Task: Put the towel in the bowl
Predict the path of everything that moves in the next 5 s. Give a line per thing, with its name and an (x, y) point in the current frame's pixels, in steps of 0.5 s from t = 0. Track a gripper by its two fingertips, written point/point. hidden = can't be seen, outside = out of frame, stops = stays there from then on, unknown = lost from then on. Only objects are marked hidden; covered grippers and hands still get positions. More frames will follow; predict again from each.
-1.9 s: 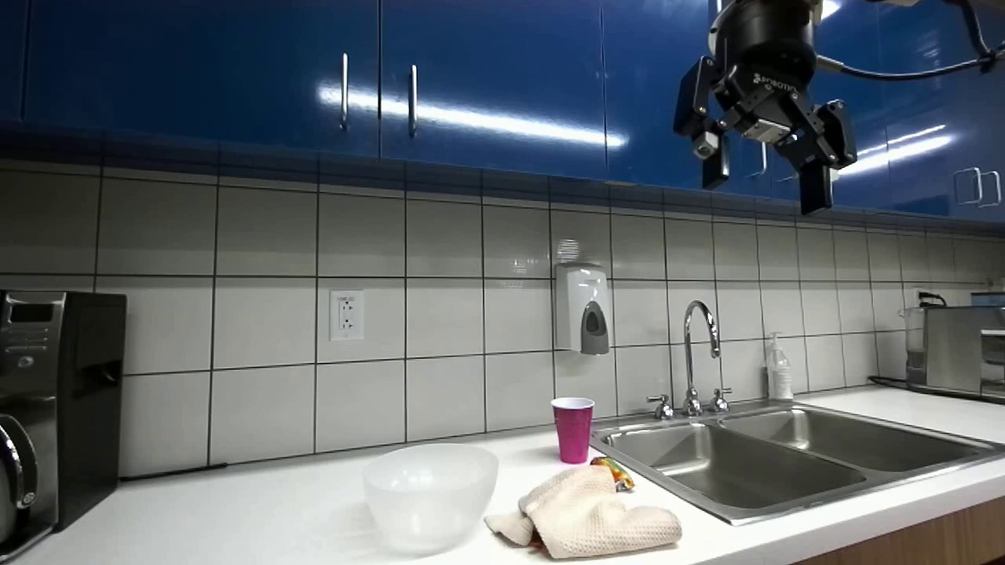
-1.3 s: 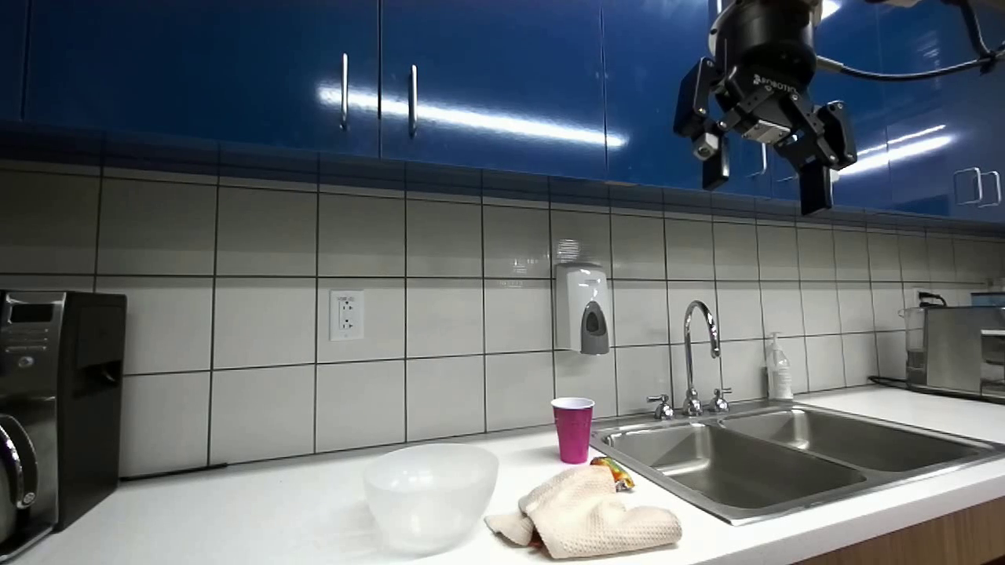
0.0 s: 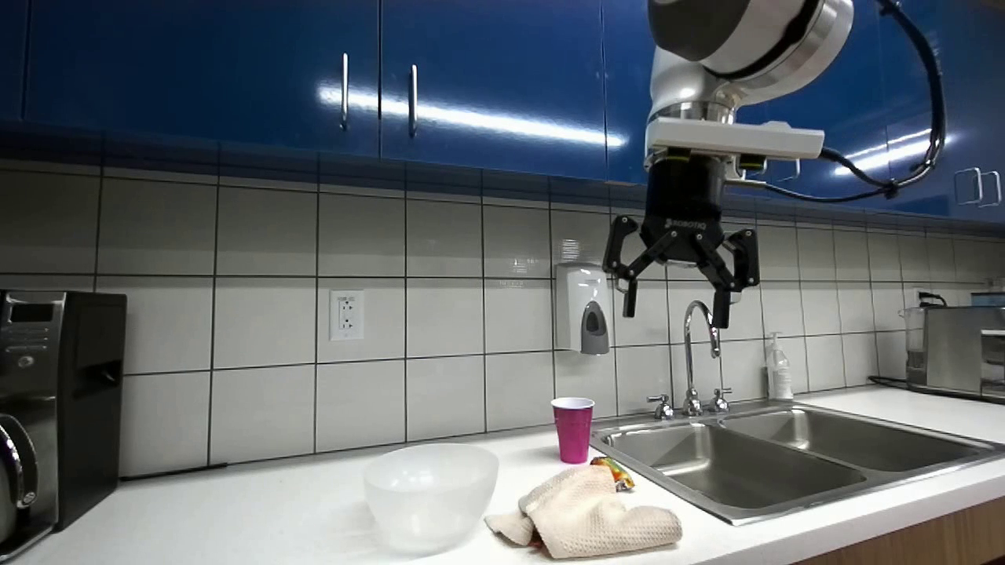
gripper: (715, 327)/(633, 317) (700, 368)/(620, 362) (693, 407)/(614, 402) (660, 428)/(589, 421) (648, 448)/(582, 443) (631, 466)/(571, 458) (619, 482)/(564, 471) (619, 497)/(565, 486) (616, 507)/(571, 498) (602, 510)/(588, 507) (594, 508)/(592, 507)

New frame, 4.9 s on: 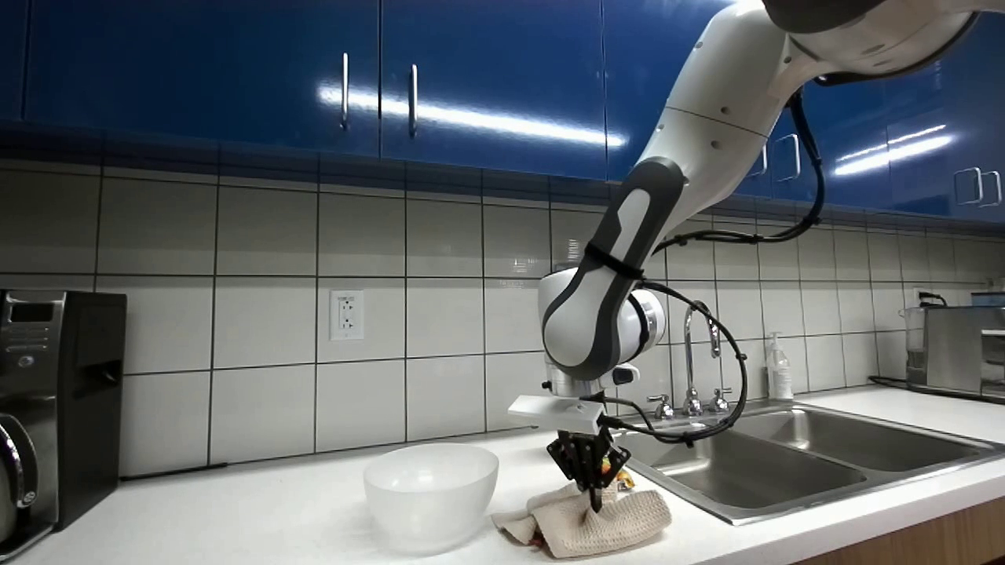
beige towel: (584, 519) (577, 504) (566, 466) (548, 426) (529, 381) (506, 356) (481, 362) (457, 370) (444, 398) (431, 428) (435, 455)
gripper: (596, 509)/(593, 509) (579, 481)/(577, 480) (561, 418)/(559, 417) (552, 366)/(550, 366) (531, 323)/(529, 322) (506, 295)/(503, 294) (485, 292)/(482, 291) (458, 304)/(456, 303) (434, 324)/(431, 323) (430, 360)/(428, 358) (436, 388)/(434, 387)

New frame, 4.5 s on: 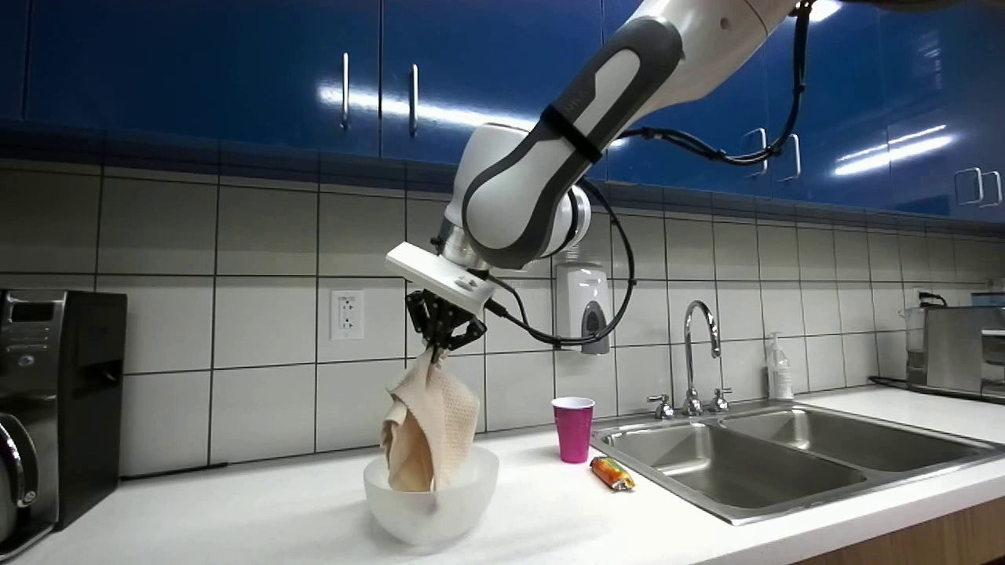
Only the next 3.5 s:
beige towel: (430, 430) (435, 457) (439, 481) (437, 485) stops
gripper: (430, 362)/(428, 360) (437, 390)/(435, 389) (454, 419)/(452, 418) (461, 436)/(439, 428) (469, 432)/(418, 412) (467, 400)/(413, 378) (486, 372)/(426, 350) (533, 341)/(470, 319)

